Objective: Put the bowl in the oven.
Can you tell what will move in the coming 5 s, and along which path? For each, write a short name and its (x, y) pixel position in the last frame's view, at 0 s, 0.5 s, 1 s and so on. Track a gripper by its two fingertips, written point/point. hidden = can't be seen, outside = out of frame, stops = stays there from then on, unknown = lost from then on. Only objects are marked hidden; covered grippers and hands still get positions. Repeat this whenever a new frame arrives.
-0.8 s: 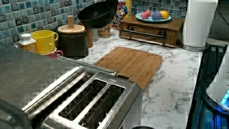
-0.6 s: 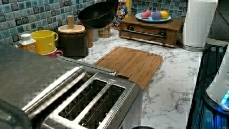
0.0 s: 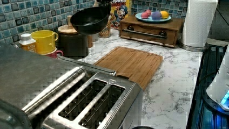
black bowl: (89, 21) (82, 31) (80, 40) (78, 49) (72, 52) hidden hidden hidden hidden hidden hidden
robot gripper: (103, 14)/(105, 15) (96, 25)/(98, 25) (93, 33)/(96, 34) (91, 42)/(93, 42) (86, 45)/(89, 45) (77, 66)/(80, 67) (65, 71)/(67, 72) (59, 73)/(69, 75) (54, 74)/(71, 78) (49, 73)/(68, 78) (50, 68)/(67, 74)

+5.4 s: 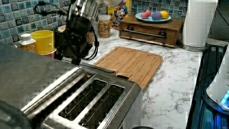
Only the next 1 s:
robot gripper: (57, 62)/(73, 69) (59, 43)/(74, 49) (59, 32)/(74, 37)

